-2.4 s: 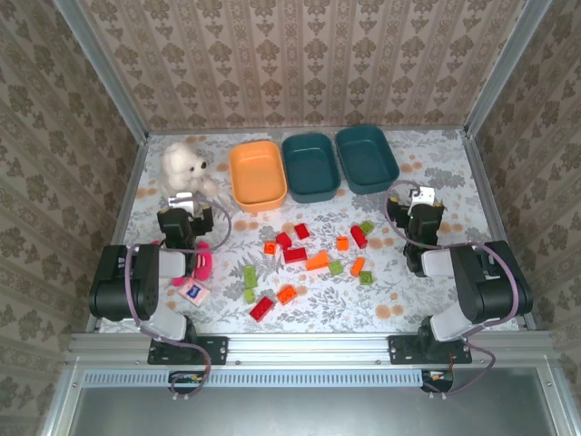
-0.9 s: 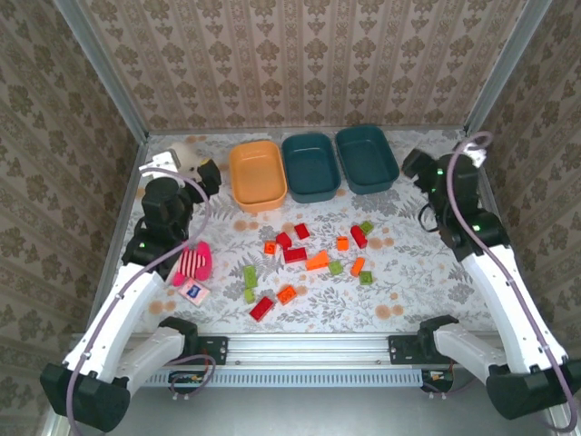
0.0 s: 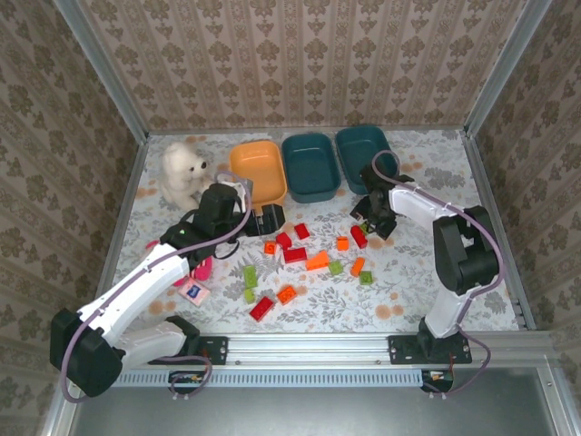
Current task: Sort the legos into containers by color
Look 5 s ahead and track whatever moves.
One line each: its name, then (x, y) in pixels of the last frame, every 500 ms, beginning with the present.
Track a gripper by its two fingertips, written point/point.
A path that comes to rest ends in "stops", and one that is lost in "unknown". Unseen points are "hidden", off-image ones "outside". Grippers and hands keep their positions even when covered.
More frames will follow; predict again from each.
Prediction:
small green lego brick: (366, 227) (366, 225) hidden hidden (364, 176) (364, 176) (364, 176) (364, 176) hidden hidden hidden
small red lego brick: (283, 240) (283, 240) (283, 240) (283, 240) (283, 240) (284, 240) (285, 241) (286, 241) (280, 228) (270, 205) (259, 183)
robot's left gripper: (253, 218)/(281, 214) (254, 218)/(282, 214) (256, 213)/(284, 208) (256, 189)/(283, 180) (254, 200)/(280, 191) (263, 228)/(283, 221) (268, 235)/(287, 228) (273, 239)/(291, 234) (278, 242)/(292, 238) (274, 239)/(283, 237) (254, 182)/(263, 179)
robot's right gripper: (360, 219)/(378, 233) (362, 225)/(371, 232) (366, 190)/(374, 195) (362, 169)/(370, 172) (358, 168)/(372, 173) (341, 158)/(359, 161) (340, 203)/(358, 205) (340, 201)/(358, 204) (331, 204)/(349, 206) (332, 216)/(348, 216) (323, 218)/(339, 217)

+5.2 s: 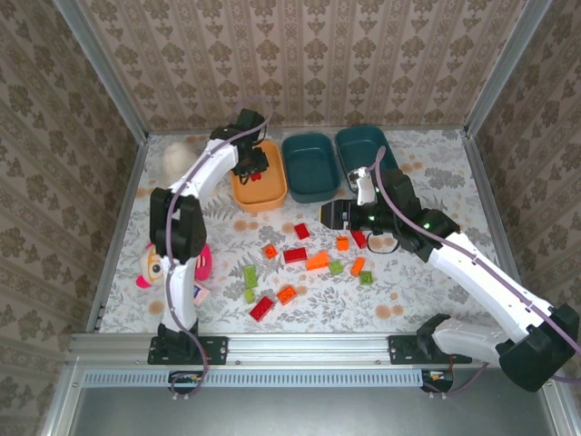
small red lego brick: (255, 173) hidden hidden hidden hidden (260, 185) stops
narrow orange lego brick: (358, 266) (358, 266) (358, 266) (355, 259) (347, 240) (340, 222) (329, 207) (317, 195) (305, 183) stops
robot's left gripper: (249, 172)/(258, 170) (250, 183)/(264, 179) (247, 175)/(267, 169) (264, 230)/(287, 230) (265, 236)/(288, 235) (267, 236)/(290, 235) (250, 225)/(272, 219) (233, 236)/(254, 230) (228, 251)/(248, 243) (257, 258)/(278, 254) (287, 243)/(308, 240)
robot's right gripper: (320, 213)/(337, 212) (328, 214)/(347, 214) (347, 240)/(366, 242) (355, 262)/(372, 265) (353, 263)/(365, 266) (349, 246)/(355, 247) (309, 175)/(316, 176) (303, 172)/(310, 173) (299, 160)/(312, 162) (322, 189)/(338, 190) (360, 228)/(376, 228)

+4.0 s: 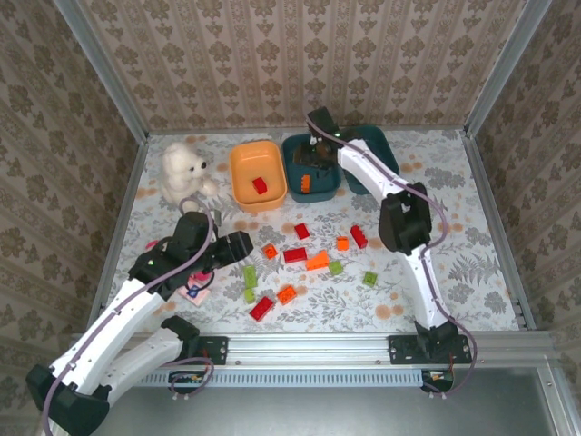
small red lego brick: (301, 231) hidden hidden hidden (302, 232) (281, 211) (253, 184) (251, 191) (248, 197) stops
robot's left gripper: (228, 251)/(248, 243) (258, 258)/(279, 253) (287, 243)/(308, 240) (288, 232)/(311, 228) (292, 232)/(310, 228) (292, 221)/(301, 219) (250, 181)/(258, 179) (250, 194)/(259, 194) (245, 187)/(264, 186) (196, 198)/(219, 190) (163, 265)/(185, 254)
robot's right gripper: (299, 160)/(312, 162) (323, 190)/(339, 191) (360, 228)/(376, 228) (356, 236)/(373, 235) (357, 240)/(375, 239) (355, 239)/(372, 239) (343, 232)/(360, 230) (339, 227)/(356, 226) (326, 208)/(344, 207) (266, 266)/(287, 256) (235, 285)/(258, 278)

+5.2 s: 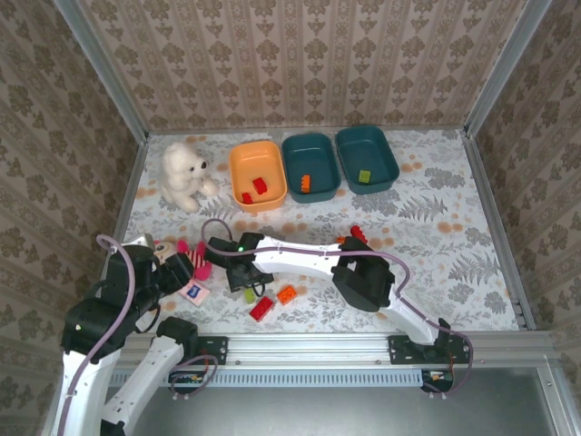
small orange lego brick: hidden hidden hidden (270, 251) (270, 251) (270, 251) (270, 251) (271, 248) (273, 243) (275, 238) (288, 224)
robot's left gripper: (163, 272)/(185, 260) (165, 274)/(187, 264) (203, 257)/(221, 248) (260, 217)/(279, 212) (266, 209)/(285, 203) (265, 212)/(284, 206) (270, 219)/(289, 216) (258, 243)/(281, 236) (259, 256)/(277, 247) (263, 250)/(272, 247) (308, 182)/(317, 181)
robot's right gripper: (241, 282)/(262, 277) (248, 276)/(257, 274) (280, 212)/(289, 212) (365, 164)/(374, 167) (376, 172)/(383, 174) (370, 159)/(385, 164) (368, 151)/(388, 156) (338, 257)/(360, 254) (330, 259)/(352, 255) (327, 255)/(349, 252) (340, 223)/(363, 222)

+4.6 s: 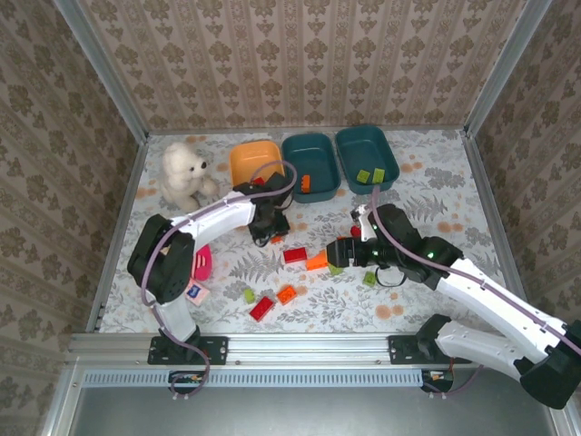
small orange lego brick: (275, 237) (291, 221) (307, 206) (322, 190) stops
small green lego brick: (249, 295) (249, 295) (249, 295) (249, 295) hidden hidden hidden hidden hidden hidden (357, 166)
robot's left gripper: (269, 238)/(278, 235) (312, 182)/(321, 181) (314, 188)/(326, 189) (295, 172)/(314, 171) (199, 248)/(215, 240) (174, 289)/(190, 280) (184, 287)/(200, 280) (237, 252)/(253, 247) (259, 230)/(275, 225) (254, 233)/(272, 228) (231, 249)/(252, 245)
robot's right gripper: (328, 251)/(350, 248) (345, 215)/(368, 215) (365, 203)/(389, 209) (332, 225)/(356, 222) (260, 292)/(280, 277) (238, 297)/(259, 289) (255, 283)/(262, 281) (347, 170)/(355, 171) (358, 160)/(363, 162) (350, 157)/(363, 162) (341, 127)/(361, 132)

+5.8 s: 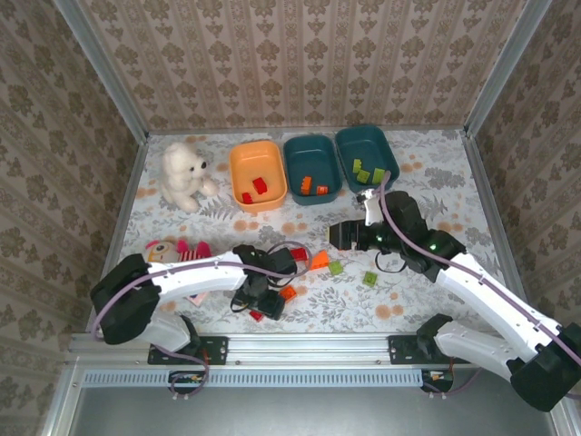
long red lego brick: (261, 308) (261, 303) (253, 221) (247, 187) (245, 176) (247, 184) stops
robot's left gripper: (249, 305)/(272, 314) (259, 305)/(268, 309) (248, 217)/(257, 215) (242, 169)/(250, 168) (241, 176)/(249, 175) (242, 169)/(259, 167) (221, 208)/(241, 201) (194, 264)/(213, 253) (193, 271)/(212, 261) (225, 259)/(243, 252) (248, 235)/(267, 230)
robot's right gripper: (329, 232)/(348, 229) (332, 237)/(351, 234) (330, 228)/(349, 226) (327, 221)/(347, 220) (332, 220)/(352, 219) (335, 225)/(355, 224) (292, 288)/(313, 270) (275, 304)/(301, 286) (282, 295)/(295, 286) (301, 209)/(316, 207) (314, 162)/(327, 164)

